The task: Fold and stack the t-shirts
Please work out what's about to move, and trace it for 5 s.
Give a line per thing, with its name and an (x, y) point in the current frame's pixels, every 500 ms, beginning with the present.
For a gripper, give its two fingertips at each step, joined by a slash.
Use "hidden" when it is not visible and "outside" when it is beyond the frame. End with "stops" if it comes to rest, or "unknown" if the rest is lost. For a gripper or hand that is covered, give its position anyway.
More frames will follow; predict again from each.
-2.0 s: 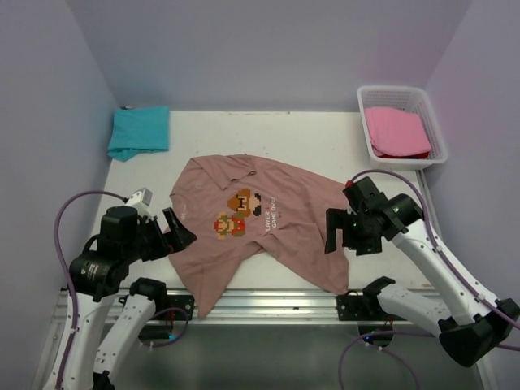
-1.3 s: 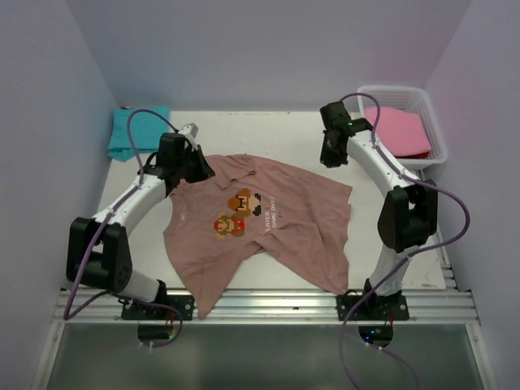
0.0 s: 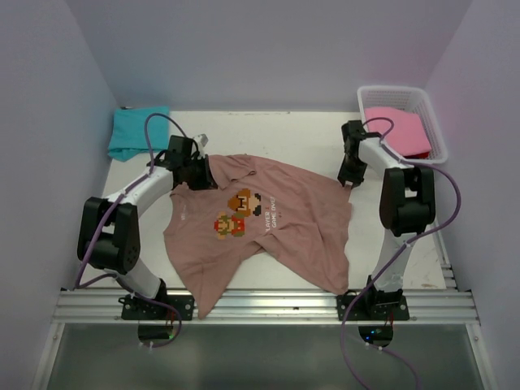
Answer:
robot's left gripper: (217, 187)/(217, 187) (216, 189)/(216, 189) (216, 190)/(216, 190) (215, 193)/(215, 193) (215, 193)/(215, 193) (214, 185)/(214, 185) (218, 187)/(223, 185) (222, 187)/(228, 185) (223, 188)/(229, 186) (222, 188)/(227, 186) (224, 181)/(225, 181)

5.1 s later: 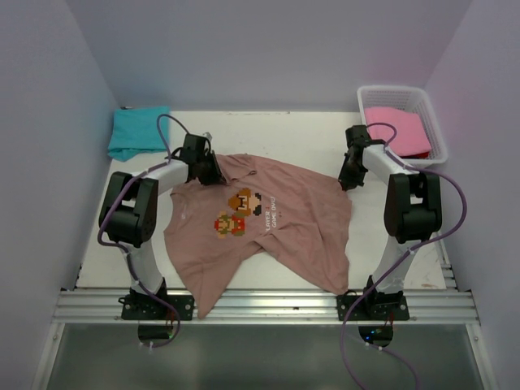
robot's left gripper: (225, 181)/(225, 180) (220, 155)/(220, 155) (205, 132)/(205, 132) (204, 134)/(204, 134) (202, 138)/(202, 138) (202, 141)/(202, 141) stops
robot's right gripper: (345, 189)/(345, 189) (347, 185)/(347, 185) (350, 177)/(350, 177) (347, 184)/(347, 184) (344, 188)/(345, 189) (343, 187)/(346, 188) (345, 187)/(345, 187) (350, 161)/(350, 161) (348, 166)/(348, 166) (343, 179)/(343, 179) (341, 179)/(346, 180)

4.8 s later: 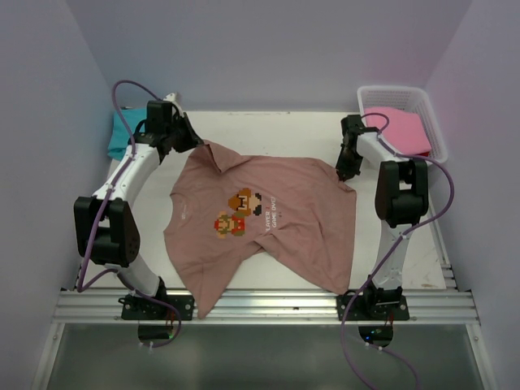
dusty pink Mario t-shirt: (258, 218) (258, 218) (258, 218) (258, 215) (259, 199) (259, 196) (259, 203) (259, 209) (259, 212) stops
robot's left gripper: (202, 142)/(202, 142) (202, 144)/(202, 144) (202, 144)/(202, 144) (198, 141)/(198, 141) (177, 100)/(177, 100) (190, 113)/(190, 113) (187, 139)/(187, 139) (180, 154)/(180, 154) (178, 162)/(178, 162) (176, 171)/(176, 171) (168, 186)/(181, 181)
robot's right gripper: (342, 179)/(344, 180) (342, 178)/(345, 178) (347, 174)/(347, 174) (351, 156)/(351, 156) (351, 127)/(351, 127) (343, 138)/(343, 138) (347, 162)/(347, 162) (349, 172)/(349, 172) (353, 169)/(353, 169) (355, 174)/(355, 174) (351, 184)/(364, 188)

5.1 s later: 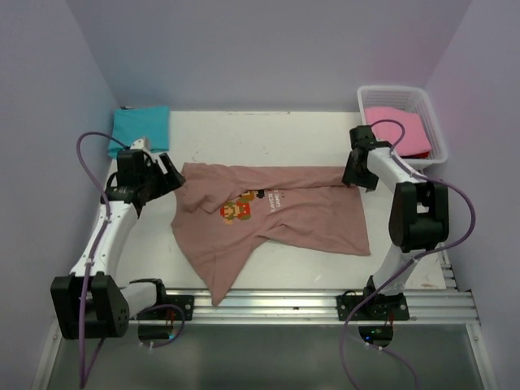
dusty pink Mario t-shirt: (259, 216) (259, 216) (259, 216) (259, 216) (260, 211) (257, 193) stops
robot's left gripper: (164, 189)/(184, 179) (175, 169)/(175, 169) (192, 164)/(192, 164) (195, 168)/(195, 168) (199, 171)/(199, 171) (199, 147)/(199, 147) (191, 129)/(191, 129) (192, 145)/(192, 145) (193, 148)/(193, 148) (192, 148)/(192, 148) (193, 153)/(193, 153)
robot's right gripper: (351, 186)/(367, 190) (356, 162)/(356, 162) (342, 162)/(342, 162) (342, 176)/(342, 176) (339, 164)/(339, 164) (335, 149)/(335, 149) (341, 136)/(341, 136) (332, 139)/(332, 139) (328, 159)/(328, 159) (333, 162)/(333, 162) (335, 163)/(335, 163)

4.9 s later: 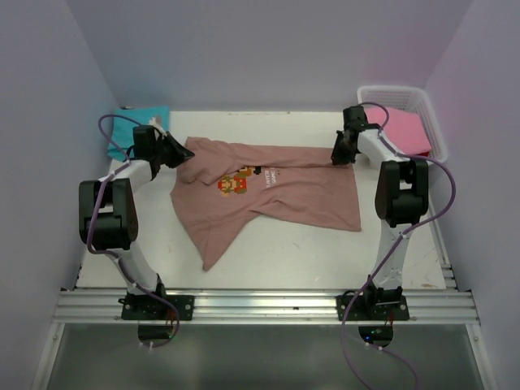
robot's left gripper: (193, 154)/(193, 154) (193, 153)/(193, 153) (193, 153)/(193, 153) (193, 154)/(193, 154) (193, 153)/(193, 153) (193, 153)/(193, 153) (193, 156)/(193, 156) (200, 182)/(202, 181) (206, 237)/(211, 235) (204, 256)/(207, 255) (200, 265)/(206, 262)
robot's right gripper: (335, 164)/(335, 164) (333, 153)/(333, 153) (339, 178)/(339, 178) (345, 186)/(345, 186) (342, 168)/(342, 168) (340, 175)/(340, 175) (345, 191)/(345, 191) (345, 196)/(351, 198) (349, 210)/(360, 213) stops

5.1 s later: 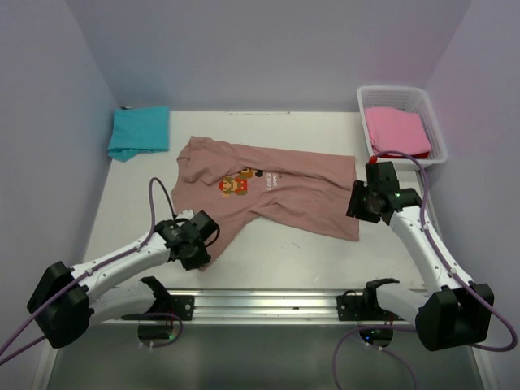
dusty pink Mario t-shirt: (257, 193) (257, 193) (257, 193) (257, 193) (262, 187) (269, 181) (272, 180) (272, 181) (271, 182) (266, 184) (264, 184)
robot's left gripper: (199, 265)/(205, 263) (199, 265)/(205, 262) (198, 265)/(204, 263) (205, 265)/(205, 265) (217, 228)/(217, 228) (205, 197)/(205, 197) (200, 178)/(200, 178) (195, 176)/(195, 176) (190, 178)/(190, 178) (186, 194)/(186, 194) (177, 187)/(177, 187)
robot's right gripper: (348, 213)/(359, 216) (346, 214)/(357, 216) (346, 214)/(356, 217) (346, 215)/(355, 217) (352, 221)/(371, 227) (346, 230)/(355, 235) (347, 234)/(357, 239) (350, 237)/(359, 241) (353, 237)/(353, 238) (364, 217)/(364, 217) (360, 203)/(360, 203)

